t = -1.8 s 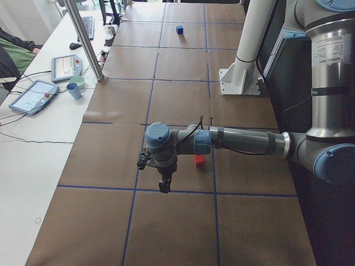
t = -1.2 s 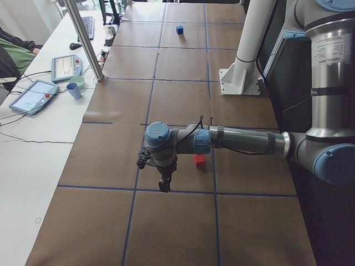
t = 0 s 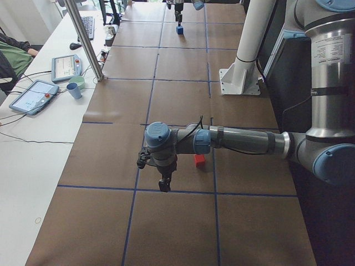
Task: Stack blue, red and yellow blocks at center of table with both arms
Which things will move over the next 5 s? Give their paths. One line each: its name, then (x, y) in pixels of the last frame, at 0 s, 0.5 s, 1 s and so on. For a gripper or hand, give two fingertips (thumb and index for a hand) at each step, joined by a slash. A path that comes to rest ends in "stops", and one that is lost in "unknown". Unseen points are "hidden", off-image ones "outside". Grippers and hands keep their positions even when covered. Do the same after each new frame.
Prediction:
blue block: (180, 30) (180, 30) (176, 37) (172, 44) (168, 51) (171, 64) (174, 76) stops
hand on the left: outside (29, 56)/(32, 59) outside outside outside outside (13, 47)/(16, 50) (22, 41)/(25, 44) (30, 35)/(34, 39) (24, 30)/(28, 35) (19, 22)/(21, 25)
hand on the right: (35, 53)/(38, 55) (33, 56)/(35, 58) (34, 53)/(37, 55) (35, 50)/(38, 52) (37, 48)/(39, 49) (31, 51)/(35, 54) (26, 55)/(30, 59) (32, 50)/(36, 54) (38, 46)/(41, 49) (50, 40)/(54, 43) (55, 38)/(60, 40)
robot's left gripper: (169, 189)/(174, 171) (169, 189)/(174, 171) (169, 189)/(174, 171) (168, 189)/(174, 170) (168, 188)/(174, 170) (168, 188)/(174, 170) (168, 188)/(174, 170) (168, 188)/(174, 170) (168, 188)/(174, 170) (168, 188)/(174, 170) (157, 180)/(165, 162)
robot's right gripper: (180, 27)/(177, 23) (183, 31)/(180, 27) (183, 33)/(180, 29) (175, 35)/(175, 32) (170, 54)/(171, 51) (173, 74)/(174, 70) (175, 80)/(176, 76) (176, 81)/(177, 76) (175, 79)/(176, 73) (166, 64)/(167, 57) (162, 33)/(161, 28)

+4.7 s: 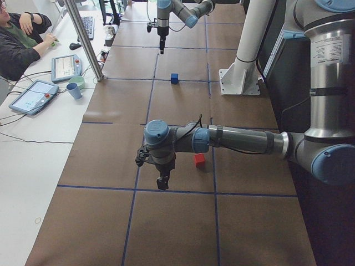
red block: (199, 160) (199, 160) (199, 160) (199, 160) (199, 160) (199, 160) (199, 160) (199, 160) (196, 148) (191, 129) (186, 110)
hand on the left: (22, 28)/(26, 34) (18, 19)/(18, 20) (14, 9)/(9, 6) (19, 4)/(14, 2) (22, 4)/(17, 1) (24, 4)/(19, 1) stops
robot's left gripper: (166, 187)/(172, 169) (153, 176)/(161, 159) (147, 171)/(157, 154) (154, 169)/(163, 153) (171, 171)/(176, 154) (187, 168)/(188, 152) (194, 164)/(192, 150) (199, 165)/(197, 151) (199, 164)/(198, 156) (195, 147)/(195, 139) (185, 114)/(186, 107)
robot's right gripper: (163, 55)/(164, 48) (165, 24)/(163, 18) (182, 3)/outside outside stops

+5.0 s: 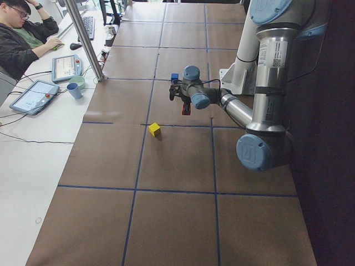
red block: (186, 110) (178, 89) (170, 68) (172, 70) (174, 72) stops
hand on the left: (27, 3)/(22, 1) (27, 3)/(22, 1) (27, 3)/(22, 1) (27, 3)/(22, 1) (26, 3)/(21, 1) (26, 3)/(21, 1) (26, 3)/(21, 1) (26, 3)/(21, 1) (24, 3)/(19, 1) (21, 4)/(16, 1) (19, 6)/(12, 3)
robot's left gripper: (185, 114)/(186, 107) (176, 79)/(177, 73) (169, 71)/(171, 66) (173, 75)/(174, 70) (175, 76)/(176, 72) (175, 77)/(176, 72) (174, 75)/(175, 67) (165, 75)/(168, 66) (152, 94)/(160, 85) (148, 119)/(159, 111) (147, 129)/(159, 121)

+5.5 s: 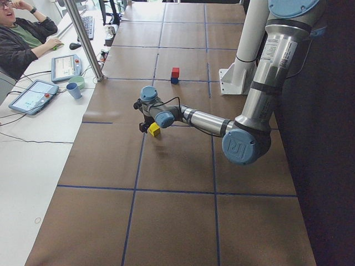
yellow block: (154, 130) (154, 127) (154, 124) (155, 103) (163, 84) (171, 70) (175, 65) stops
hand on the left: (16, 8)/(9, 5) (16, 9)/(10, 6) (16, 11)/(11, 8) (16, 11)/(10, 8) (16, 11)/(10, 8) (15, 11)/(9, 8) (14, 13)/(8, 9) stops
robot's left gripper: (147, 132)/(159, 124) (150, 135)/(161, 127) (152, 128)/(158, 123) (154, 107)/(157, 101) (164, 86)/(165, 80) (173, 74)/(173, 69) (175, 69)/(175, 64) stops

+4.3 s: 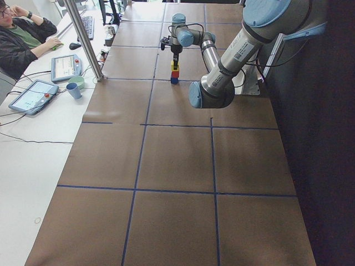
robot's left gripper: (175, 70)/(176, 65) (175, 70)/(176, 65) (175, 68)/(176, 61) (169, 73)/(172, 64) (152, 107)/(159, 97) (142, 161)/(151, 145) (161, 199)/(167, 179) (166, 204)/(171, 184) stops

